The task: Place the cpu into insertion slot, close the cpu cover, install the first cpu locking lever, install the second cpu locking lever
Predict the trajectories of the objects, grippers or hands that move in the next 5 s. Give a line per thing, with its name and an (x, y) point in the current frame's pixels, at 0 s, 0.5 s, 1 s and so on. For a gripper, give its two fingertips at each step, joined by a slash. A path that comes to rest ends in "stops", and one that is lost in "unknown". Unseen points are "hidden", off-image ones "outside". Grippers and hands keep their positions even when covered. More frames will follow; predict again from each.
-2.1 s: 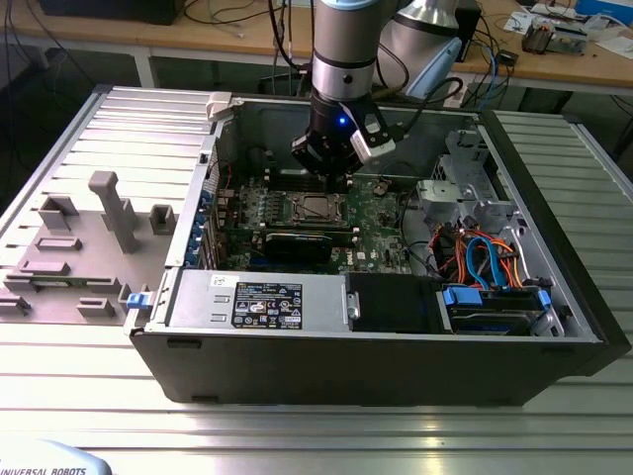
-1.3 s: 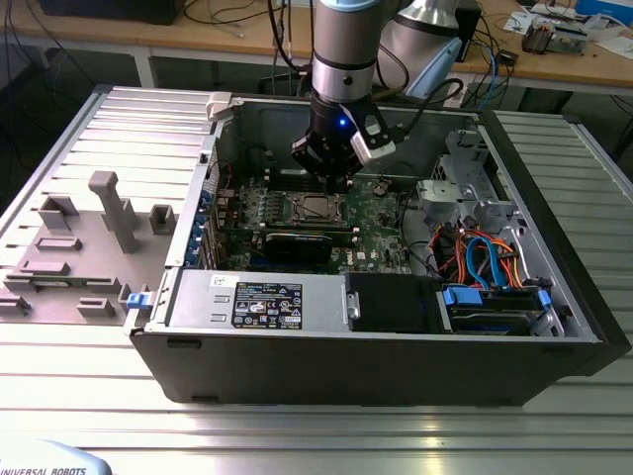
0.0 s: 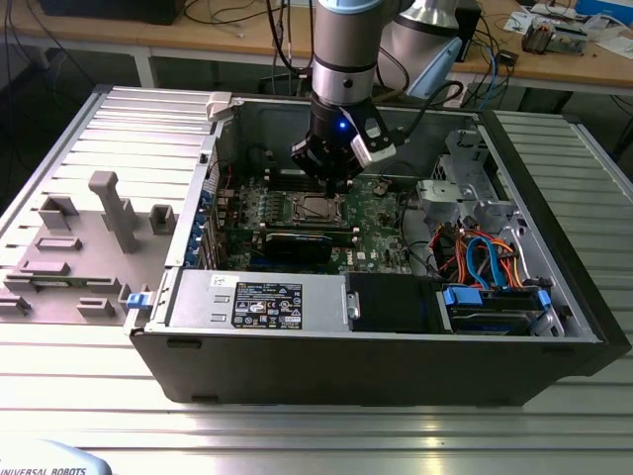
gripper: (330, 197)/(329, 197) (330, 196)/(329, 196) (330, 198)/(329, 198) (330, 200)/(330, 200) (330, 201)/(330, 201) (330, 207)/(329, 207) (326, 208)/(325, 208) (319, 212)/(319, 212) (309, 215)/(309, 215) stops

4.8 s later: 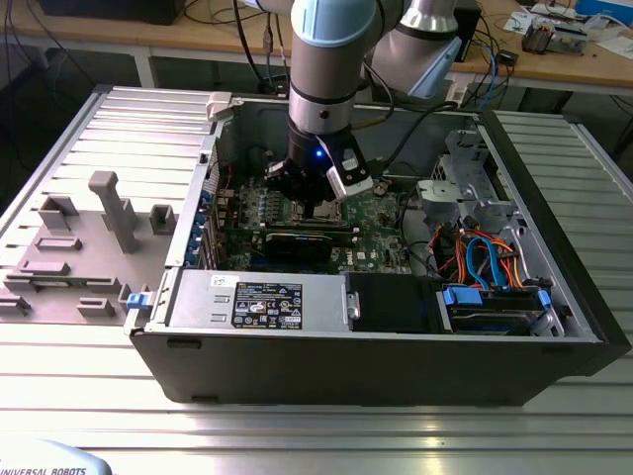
gripper: (309, 216)/(309, 216) (309, 216)/(309, 216) (309, 216)/(309, 216) (307, 216)/(307, 216) (306, 216)/(306, 216) (305, 213)/(305, 213) (305, 215)/(304, 215) (303, 216)/(303, 216) (301, 217)/(300, 217) stops

